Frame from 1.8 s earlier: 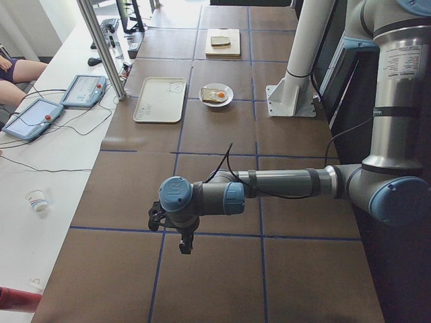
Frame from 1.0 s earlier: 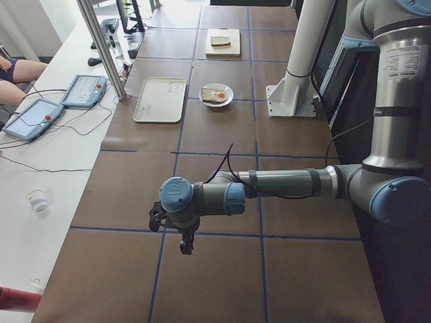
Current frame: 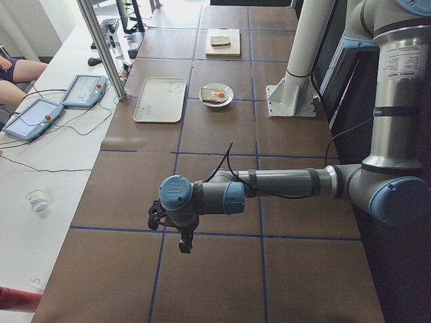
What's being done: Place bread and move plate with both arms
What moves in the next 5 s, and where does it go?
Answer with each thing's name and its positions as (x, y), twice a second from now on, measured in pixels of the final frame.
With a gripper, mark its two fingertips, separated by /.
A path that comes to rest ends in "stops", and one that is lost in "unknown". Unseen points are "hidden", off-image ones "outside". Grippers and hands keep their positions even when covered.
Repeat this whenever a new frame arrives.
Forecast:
robot's left gripper: (190, 247)/(194, 222) (180, 236)/(186, 212) (174, 215)/(180, 193) (174, 208)/(180, 186) stops
robot's right gripper: (216, 3)/outside (209, 2)/outside (205, 16)/(207, 11) (209, 30)/(211, 26) (216, 36)/(218, 33) (219, 38)/(220, 35) (220, 39)/(220, 37) (220, 39)/(220, 38) (220, 39)/(220, 38) (219, 38)/(219, 37) (215, 32)/(215, 32)

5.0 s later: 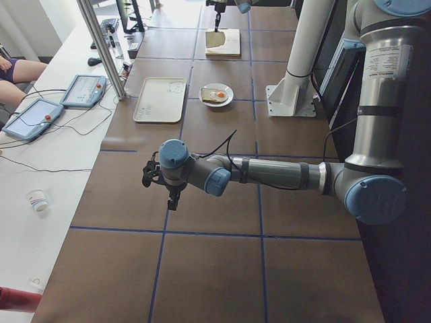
plain bread slice: (215, 39) (205, 43) (201, 54) (210, 78) (212, 85) (214, 91) stops
robot's left gripper: (175, 206)/(180, 185) (176, 207)/(180, 186) (176, 209)/(181, 187) (176, 210)/(181, 188) (177, 211)/(181, 189) (176, 210)/(181, 189) (174, 205)/(178, 184) (176, 175)/(179, 156) (183, 140)/(182, 123) (196, 120)/(194, 104) (209, 109)/(207, 99)
robot's right gripper: (215, 32)/(215, 32) (205, 31)/(205, 31) (201, 49)/(201, 49) (211, 71)/(211, 71) (214, 80)/(214, 80) (217, 84)/(217, 84) (214, 82)/(214, 81) (201, 66)/(202, 64) (200, 49)/(199, 43) (202, 31)/(200, 25) (204, 24)/(202, 18)

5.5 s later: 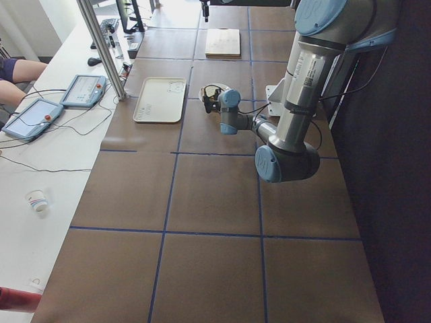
plain bread slice: (215, 92) (215, 92) (215, 92) (215, 92) (215, 91) (215, 91) (215, 91) (213, 89) (209, 85) (204, 81) (187, 83)
white round plate: (216, 95) (216, 95) (216, 95) (216, 94) (216, 94) (215, 93) (215, 93) (214, 91) (210, 87) (206, 83) (190, 85)
toast with fried egg: (214, 96) (214, 96) (214, 96) (214, 95) (214, 94) (214, 94) (214, 94) (213, 93) (209, 88) (205, 84) (188, 86)
robot's left gripper: (218, 107)/(216, 100) (219, 109)/(217, 102) (219, 108)/(217, 102) (220, 107)/(219, 101) (220, 106)/(219, 102) (220, 106)/(220, 102) (221, 106)/(220, 101) (221, 104)/(221, 101) (217, 95)/(217, 95) (213, 89)/(212, 88) (196, 84)/(196, 83)

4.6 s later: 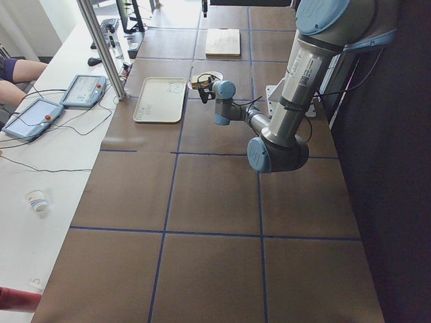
plain bread slice: (203, 80) (184, 83) (165, 86) (159, 89) (158, 92) stops
white round plate: (205, 83) (187, 86) (168, 89) (162, 92) (161, 95) stops
toast with fried egg: (204, 83) (185, 87) (165, 90) (160, 93) (159, 96) stops
robot's left gripper: (211, 88)/(211, 88) (193, 84)/(192, 83) (175, 93)/(175, 92) (171, 98)/(170, 97) (170, 101)/(170, 100) (174, 108)/(167, 97) (172, 117)/(164, 102) (160, 140)/(158, 122) (154, 178)/(160, 161) (158, 216)/(167, 196) (180, 246)/(187, 222)
robot's right gripper: (204, 18)/(203, 13) (205, 17)/(204, 11) (205, 16)/(204, 10) (205, 16)/(204, 10) (205, 16)/(204, 10) (206, 16)/(205, 10) (206, 16)/(205, 10) (206, 12)/(205, 6) (208, 8)/(207, 2) (211, 6)/(210, 1) (214, 6)/(214, 2)

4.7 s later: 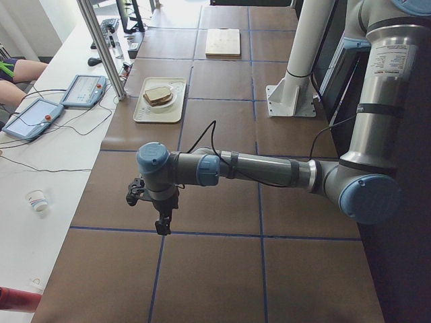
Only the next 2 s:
robot's left gripper: (168, 232)/(175, 209) (186, 251)/(192, 226) (195, 248)/(198, 222) stops

